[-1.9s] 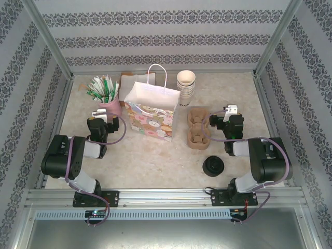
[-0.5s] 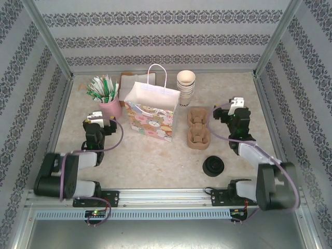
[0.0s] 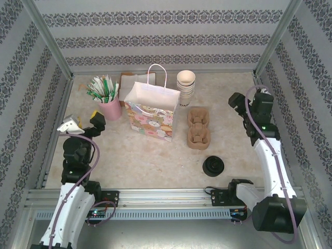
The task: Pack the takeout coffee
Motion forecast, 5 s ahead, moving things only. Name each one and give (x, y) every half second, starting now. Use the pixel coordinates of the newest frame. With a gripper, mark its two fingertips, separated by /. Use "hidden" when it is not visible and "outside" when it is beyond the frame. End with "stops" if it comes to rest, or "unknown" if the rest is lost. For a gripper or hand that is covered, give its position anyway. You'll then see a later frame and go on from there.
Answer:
black paper cup: (186, 82) (186, 82) (186, 82) (186, 82) (186, 82) (184, 80) (192, 67) (195, 79) (191, 132) (189, 154) (189, 157)
robot's left gripper: (80, 117)/(97, 111) (95, 108)/(109, 102) (102, 112)/(112, 107) (102, 113)/(112, 108) (103, 113)/(112, 108) (104, 113)/(112, 108) (103, 113)/(112, 108) (103, 113)/(112, 108) (105, 119)/(112, 114) (104, 125)/(112, 120) (105, 127)/(113, 121)
robot's right gripper: (235, 97)/(248, 107) (204, 77)/(210, 82) (196, 81)/(199, 84) (194, 80)/(197, 82) (193, 78)/(195, 80) (194, 79)/(194, 79) (198, 66)/(198, 67) (215, 75)/(216, 75) (207, 139)/(207, 139) (199, 155)/(199, 155) (199, 156)/(199, 156)

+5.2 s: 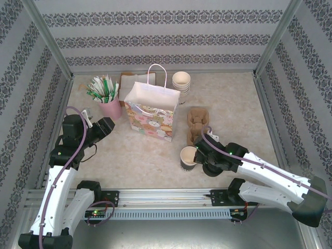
black plastic lid: (213, 165) (213, 165) (213, 165) (213, 165) (213, 165) (212, 165) (212, 165) (209, 162) (204, 157) (199, 154) (194, 156)
robot's left gripper: (105, 127)/(113, 122) (105, 127)/(113, 122) (105, 127)/(113, 122) (106, 128)/(114, 123) (106, 129)/(114, 123) (106, 129)/(114, 123) (106, 129)/(114, 123) (106, 129)/(114, 123) (113, 133)/(121, 128) (128, 151)/(136, 147) (146, 152)/(152, 148)
robot's right gripper: (199, 156)/(199, 156) (200, 154)/(206, 155) (213, 148)/(224, 153) (210, 159)/(224, 166) (208, 161)/(222, 168) (208, 160)/(222, 168) (208, 161)/(221, 167) (211, 157)/(224, 163) (210, 143)/(224, 148) (191, 152)/(206, 152) (188, 154)/(202, 153)

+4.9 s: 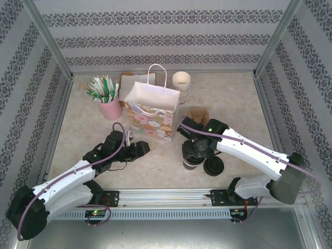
robot's left gripper: (144, 152)/(151, 149) (149, 154)/(156, 150) (151, 155)/(158, 151) (151, 155)/(158, 152) (152, 155)/(159, 151) (152, 155)/(159, 152) (152, 155)/(159, 151) (152, 154)/(159, 151) (152, 153)/(160, 150) (167, 156)/(171, 154) (173, 156)/(176, 153)

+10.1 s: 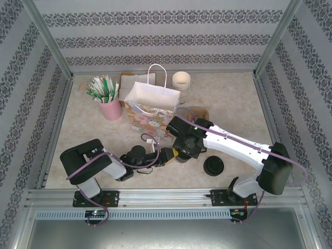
robot's left gripper: (174, 156)/(177, 153) (174, 156)/(176, 153) (171, 157)/(175, 153) (169, 153)/(174, 150) (165, 153)/(171, 151) (163, 153)/(169, 151) (156, 148)/(164, 148) (143, 140)/(153, 142) (137, 136)/(147, 139) (135, 135)/(145, 137) (133, 134)/(144, 137)
robot's right gripper: (180, 147)/(191, 152) (178, 146)/(191, 152) (176, 144)/(190, 151) (177, 141)/(190, 148) (175, 144)/(189, 150) (173, 144)/(189, 149) (177, 135)/(194, 138) (199, 123)/(214, 118) (199, 125)/(209, 123) (197, 127)/(206, 124) (196, 126)/(204, 123)

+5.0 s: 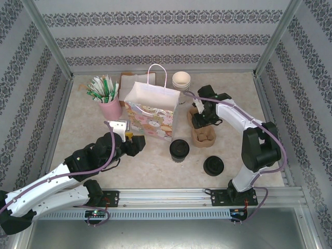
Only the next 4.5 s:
brown pulp cup carrier: (201, 126) (201, 123) (190, 103) (179, 83) (166, 74) (148, 80) (155, 86) (155, 92) (155, 97) (155, 102)
robot's left gripper: (133, 134)/(144, 137) (133, 134)/(144, 136) (127, 129)/(139, 132) (116, 110)/(131, 115) (113, 101)/(126, 100) (114, 99)/(127, 97) (112, 98)/(124, 95) (111, 95)/(123, 93) stops
robot's right gripper: (196, 126)/(204, 123) (198, 123)/(204, 121) (200, 113)/(207, 111) (192, 91)/(198, 86) (160, 76)/(165, 71) (148, 84)/(151, 79) (154, 89)/(156, 84) (153, 97)/(155, 92) (154, 100)/(155, 96) (156, 104)/(157, 100)

